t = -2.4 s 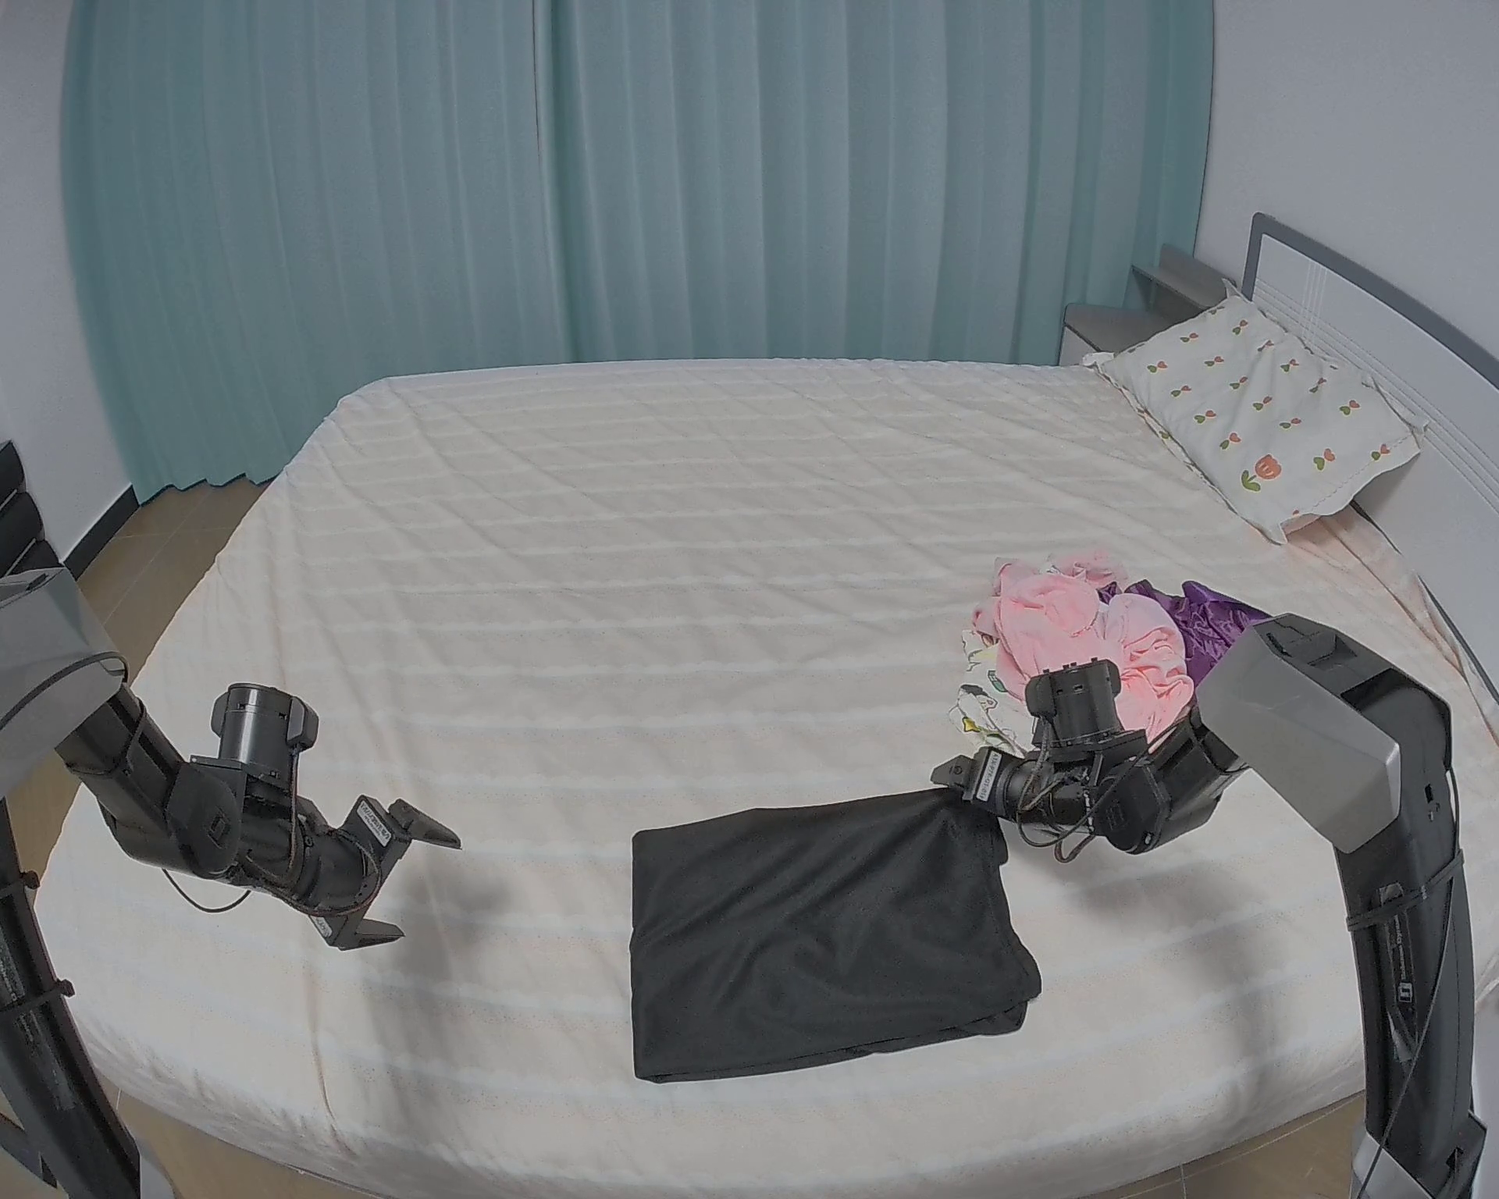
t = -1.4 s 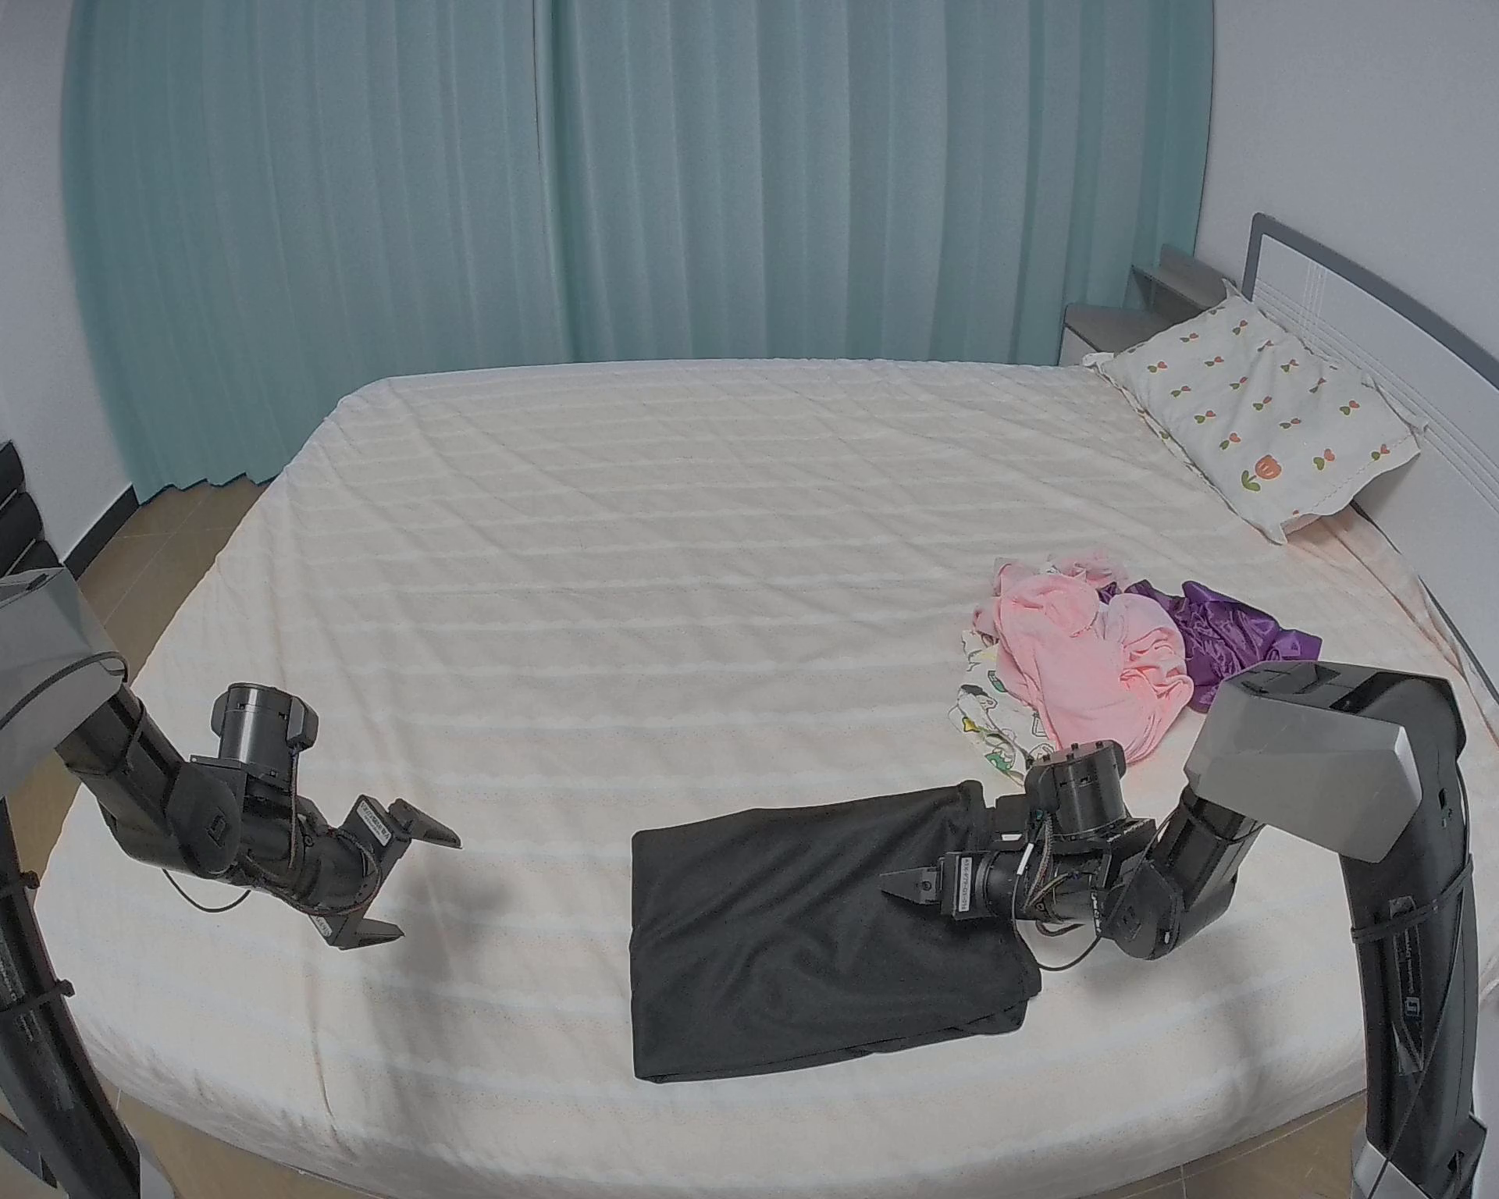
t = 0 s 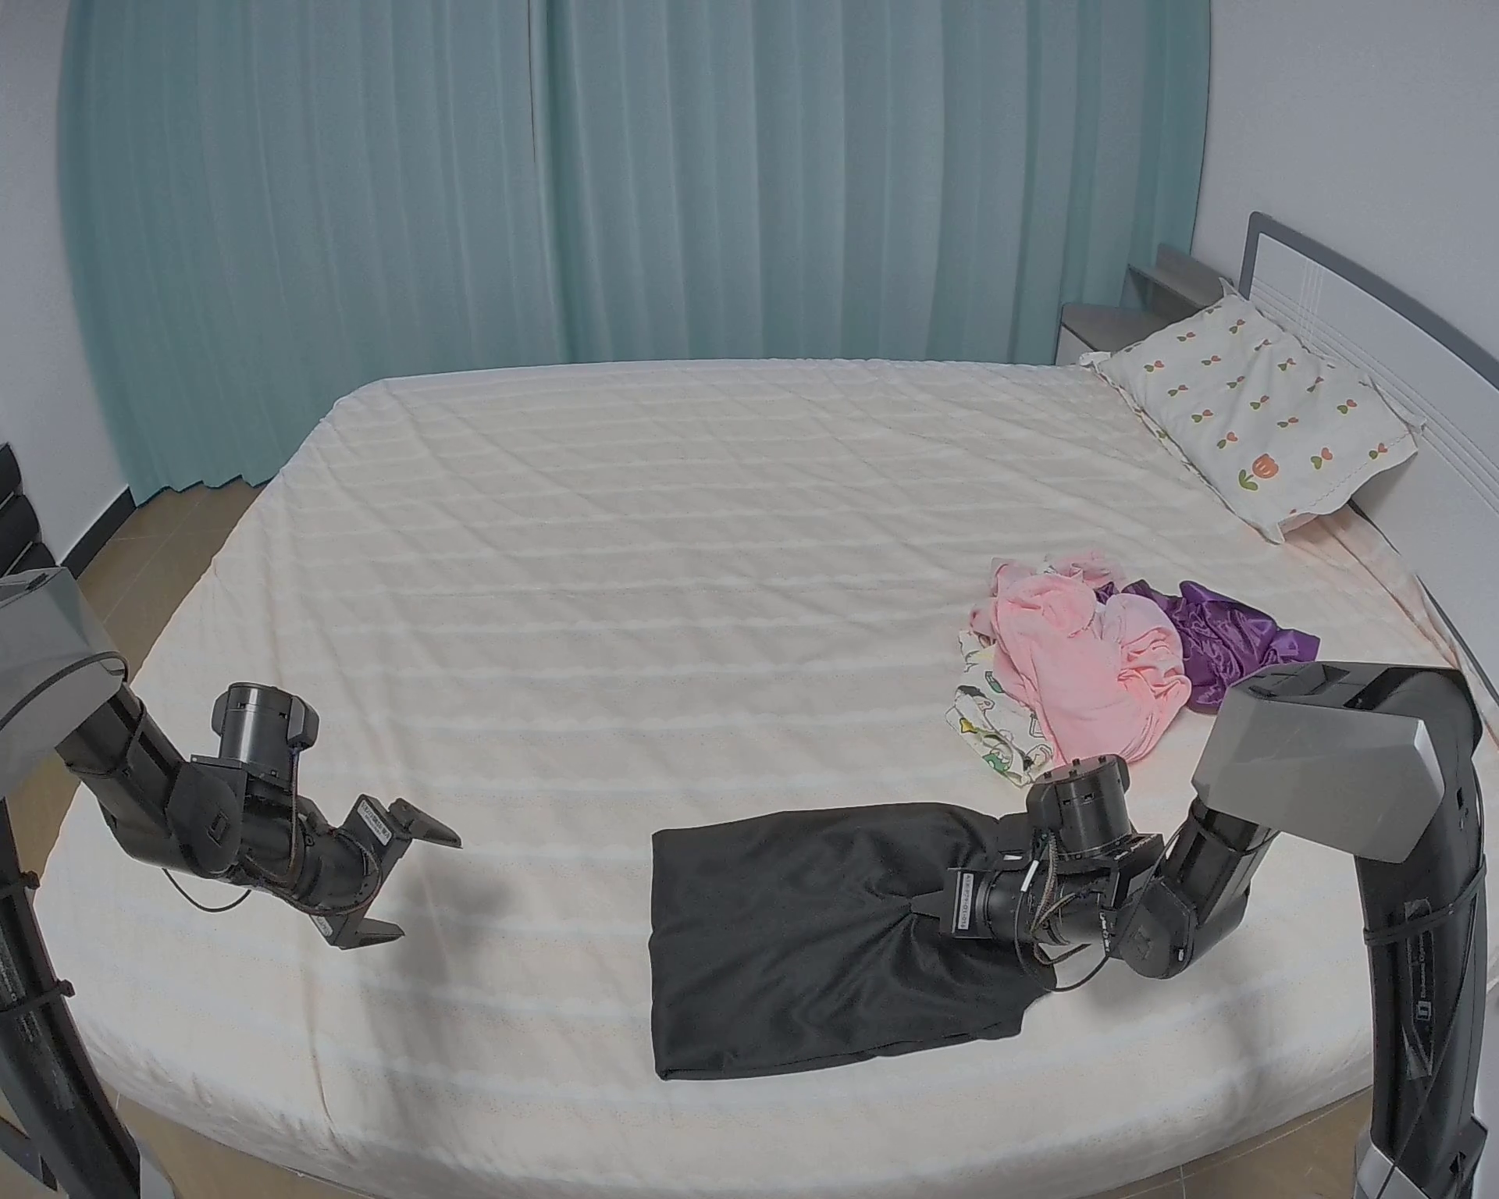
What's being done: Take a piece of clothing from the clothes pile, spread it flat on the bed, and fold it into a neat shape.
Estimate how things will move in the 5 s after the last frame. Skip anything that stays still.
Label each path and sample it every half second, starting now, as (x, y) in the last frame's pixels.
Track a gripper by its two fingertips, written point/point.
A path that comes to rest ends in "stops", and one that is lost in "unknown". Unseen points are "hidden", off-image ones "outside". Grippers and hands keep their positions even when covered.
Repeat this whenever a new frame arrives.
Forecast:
black folded garment: (843, 937) (868, 938) (894, 939) (909, 940) (911, 944) (906, 960) (906, 960) (909, 959) stops
robot's right gripper: (919, 899)/(927, 900) (951, 898)/(959, 899) (988, 899)/(996, 900) (1014, 904)/(1022, 906) (1020, 909)/(1027, 909) (999, 916)/(1070, 921) (1028, 852)/(1092, 887) (1009, 857)/(1034, 872) (1041, 831)/(1045, 833) (1023, 812)/(1092, 851) (1042, 888)/(1110, 912)

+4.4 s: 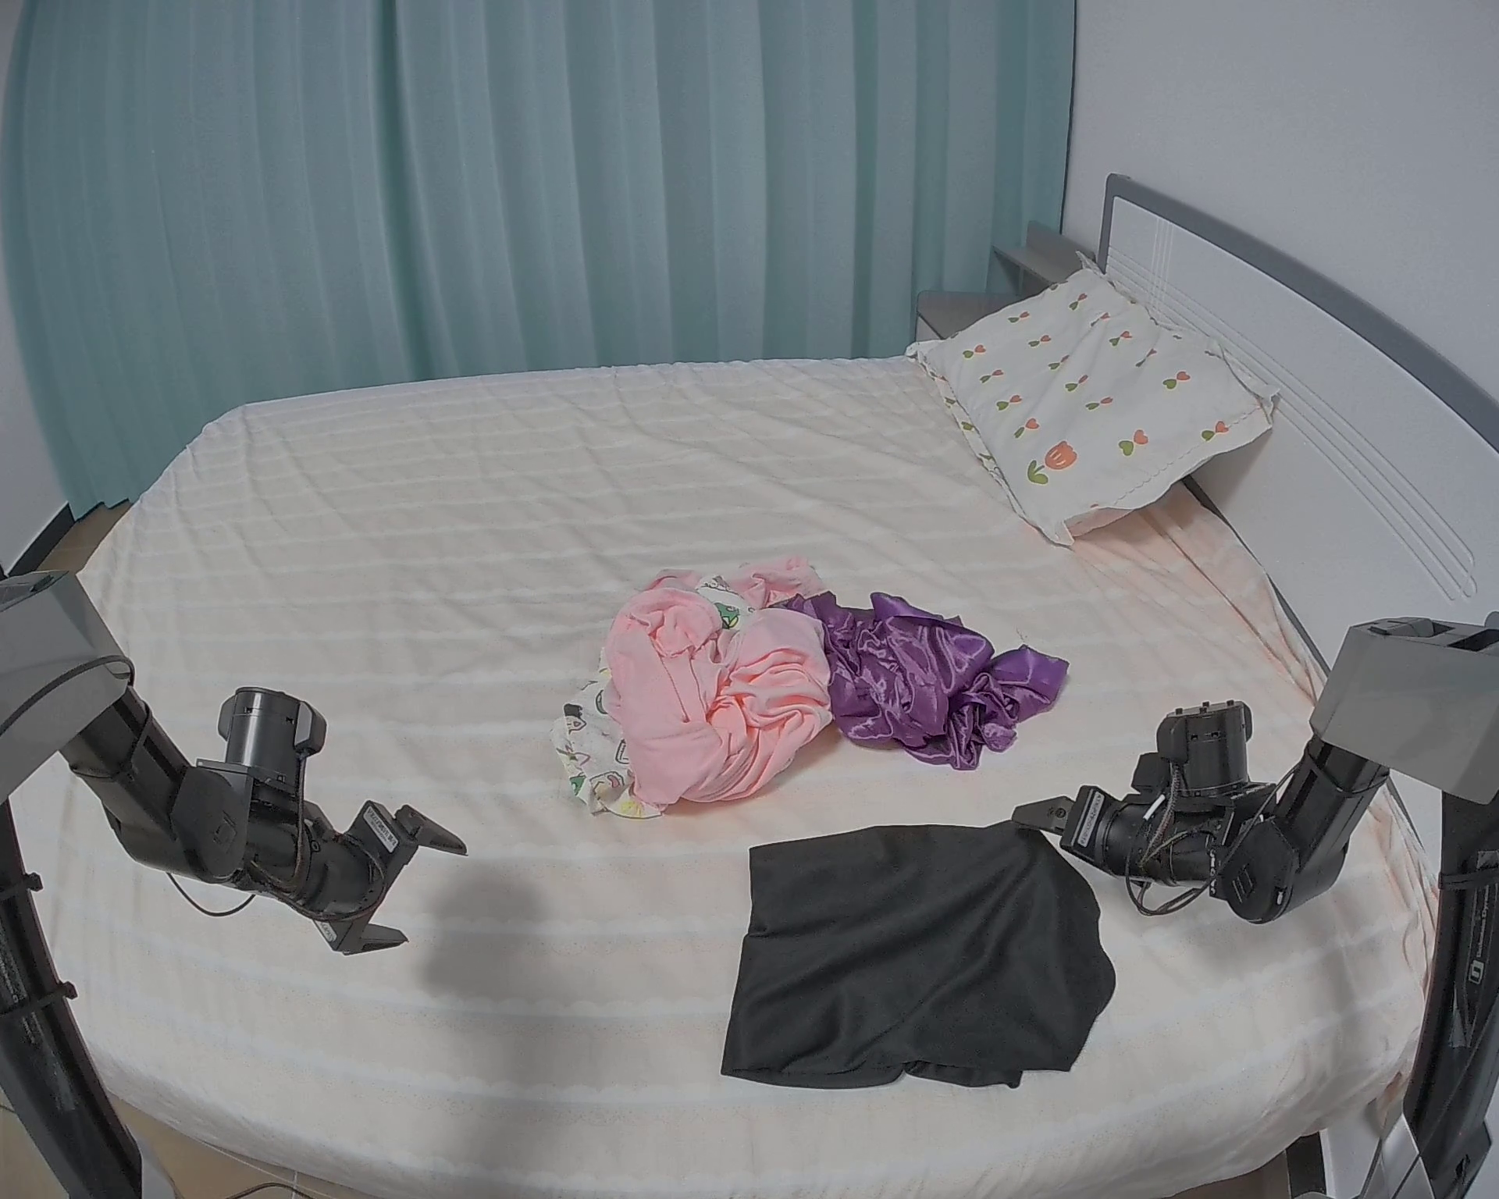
black folded garment: (911, 955) (911, 955) (909, 923) (886, 926) (864, 930) stops
robot's right gripper: (1018, 810)/(1081, 846) (1041, 879)/(1111, 906) (1047, 926)/(1114, 942) (1046, 938)/(1112, 955) (1048, 945)/(1102, 959) (1042, 968)/(1046, 968) (1003, 961)/(1070, 970) (1030, 986)/(1034, 987) (1036, 991)/(1058, 992) (1007, 897)/(1067, 920) (981, 840)/(1020, 868)

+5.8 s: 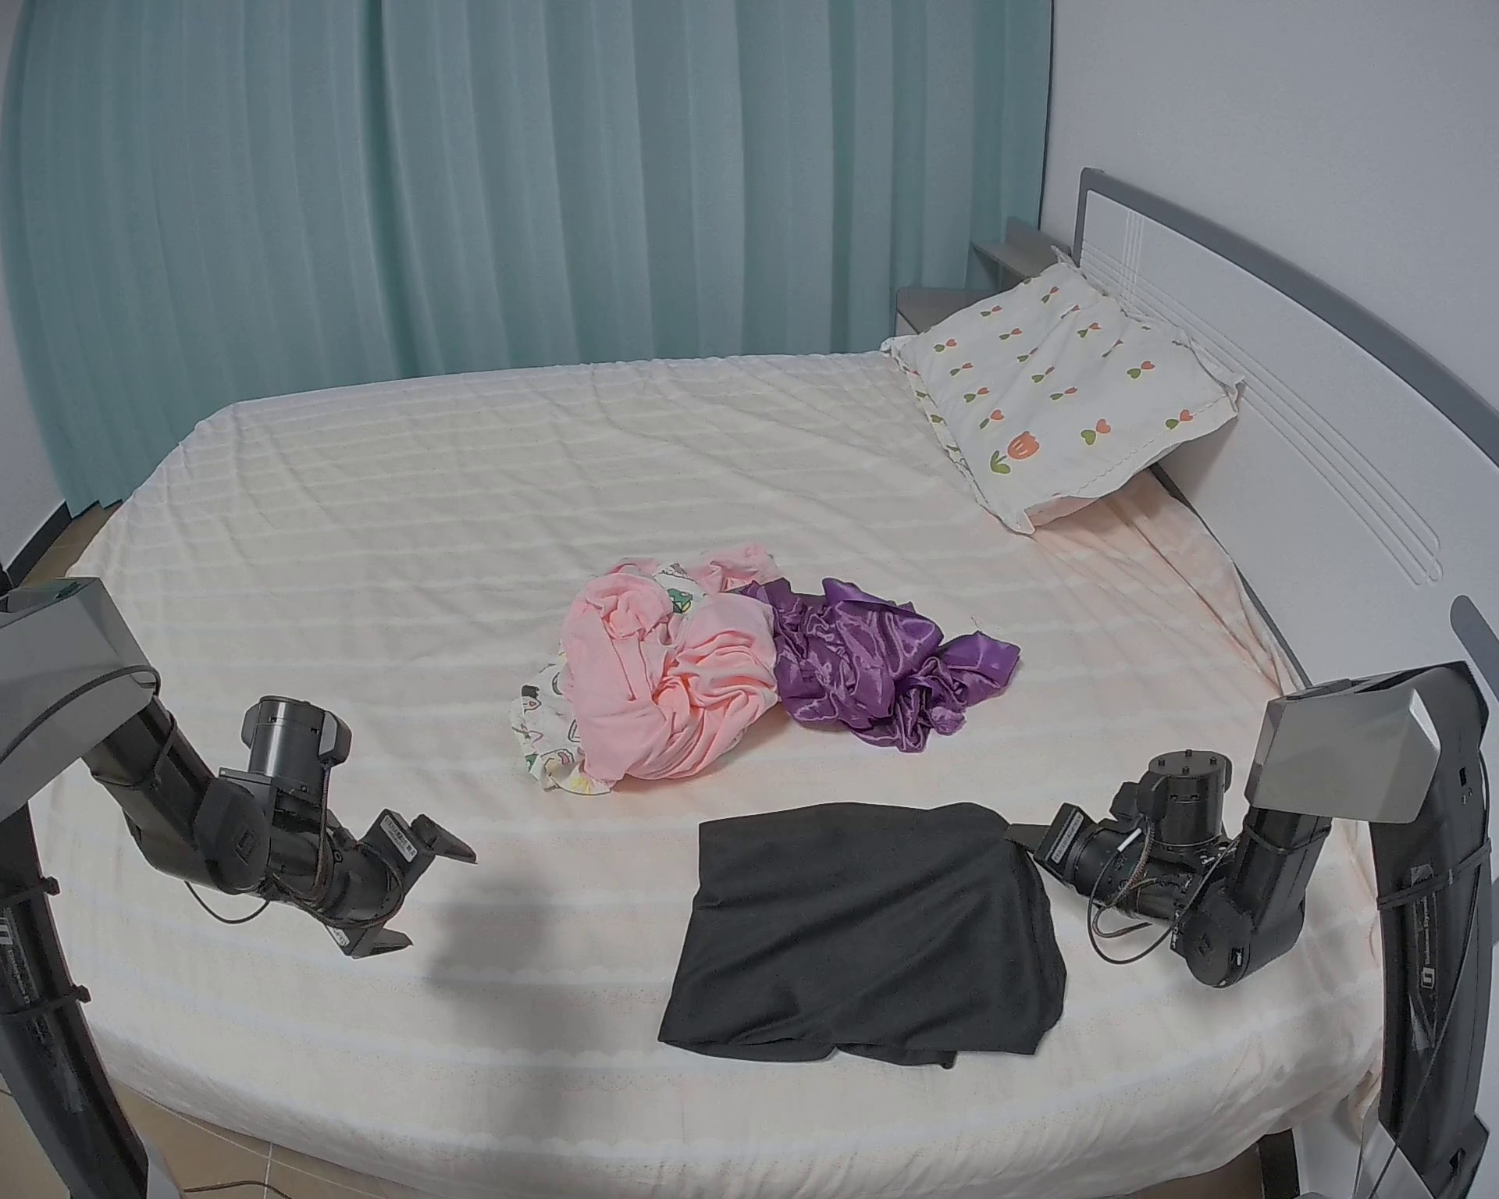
black folded garment: (860, 932) (860, 923) (861, 914) (858, 907) (841, 909) (824, 911) (810, 914) stops
robot's left gripper: (410, 938)/(472, 857) (457, 947)/(529, 870) (572, 957)/(661, 886) (579, 971)/(668, 900) (594, 971)/(687, 905) (585, 970)/(691, 935) (618, 990)/(683, 972) (614, 1021)/(621, 1019) (566, 1006)/(672, 971) (605, 867)/(697, 816) (632, 829)/(649, 820)
robot's right gripper: (1010, 826)/(1028, 841) (995, 814)/(1051, 859) (997, 823)/(1053, 867) (995, 828)/(1051, 871) (997, 825)/(1053, 869) (999, 820)/(1055, 863) (1001, 824)/(1056, 867) stops

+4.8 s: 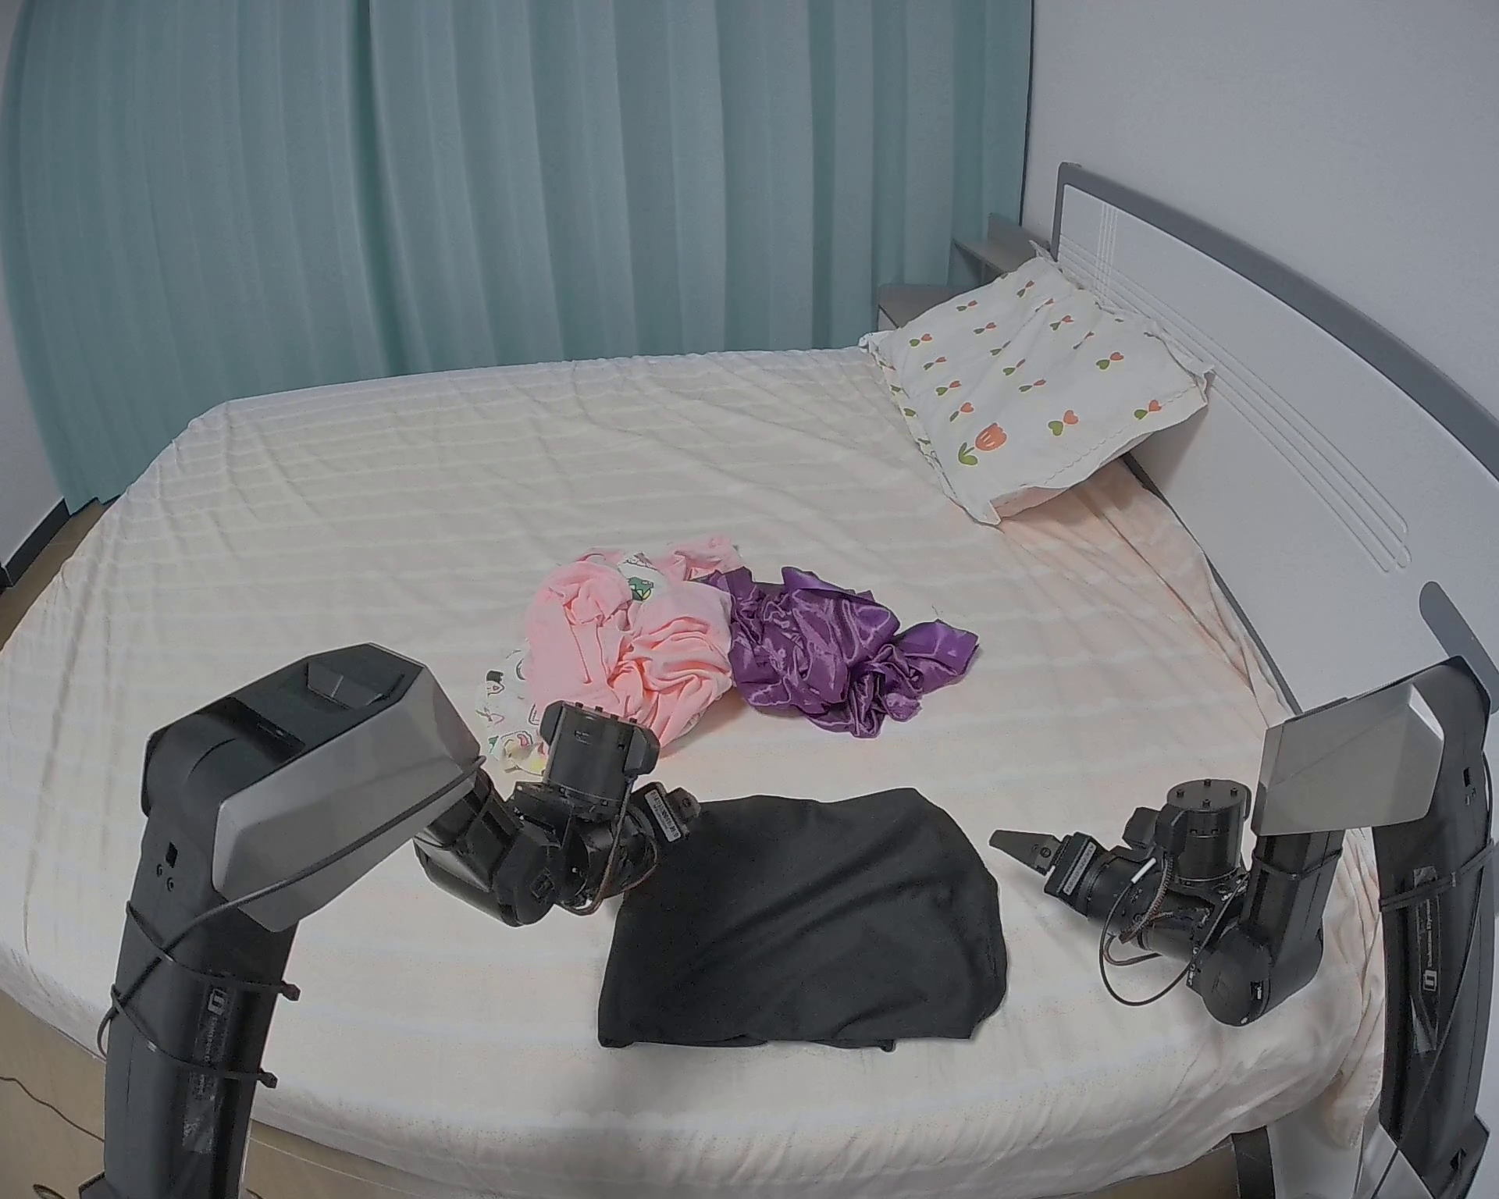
robot's left gripper: (611, 850)/(690, 808) (626, 822)/(630, 819) (611, 825)/(621, 817) (612, 848)/(690, 792) (641, 812)/(646, 809) (617, 810)/(622, 807) (594, 820)/(627, 796) (543, 813)/(622, 750) (408, 752)/(494, 677) (225, 784)/(305, 731) (97, 881)/(180, 871)
robot's right gripper: (997, 835)/(1053, 877) (997, 838)/(1053, 880) (993, 840)/(1050, 882) (992, 842)/(1049, 884) (988, 847)/(1045, 888) (987, 849)/(1044, 890) (987, 849)/(1044, 890) (1007, 804)/(1064, 847) (1120, 739)/(1182, 778) (1265, 777)/(1330, 793) (1371, 889)/(1426, 875)

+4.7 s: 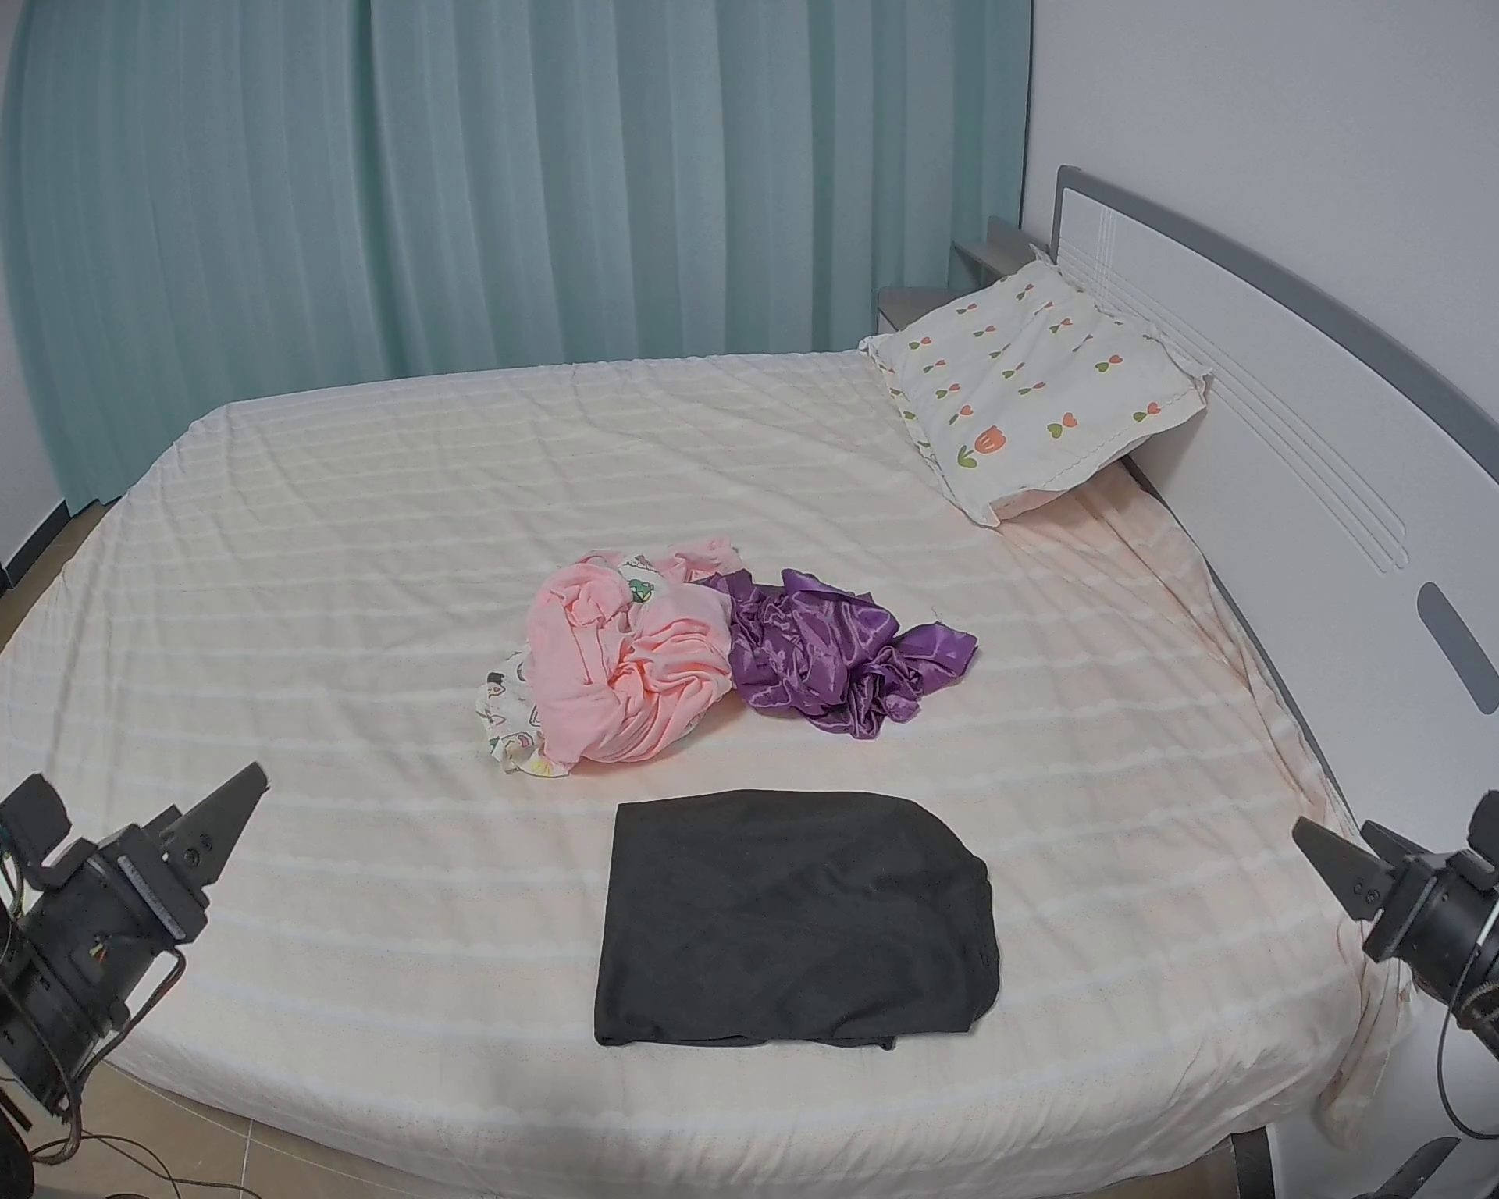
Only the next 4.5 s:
robot's left gripper: (169, 821)/(249, 784) (51, 908)/(133, 903) outside/(64, 930) outside/(73, 983) (13, 974)/(114, 1007) (46, 980)/(149, 1031) (44, 983)/(148, 1031) (59, 987)/(169, 1048) (79, 1001)/(189, 1066) (79, 1001)/(189, 1066)
robot's right gripper: (1311, 828)/(1374, 831) (1395, 909)/(1449, 887) (1405, 954)/(1469, 919) (1387, 1009)/(1460, 960) (1388, 1024)/(1466, 956) (1394, 1028)/(1484, 944) (1398, 1024)/(1486, 943) (1399, 1020)/(1482, 960) stops

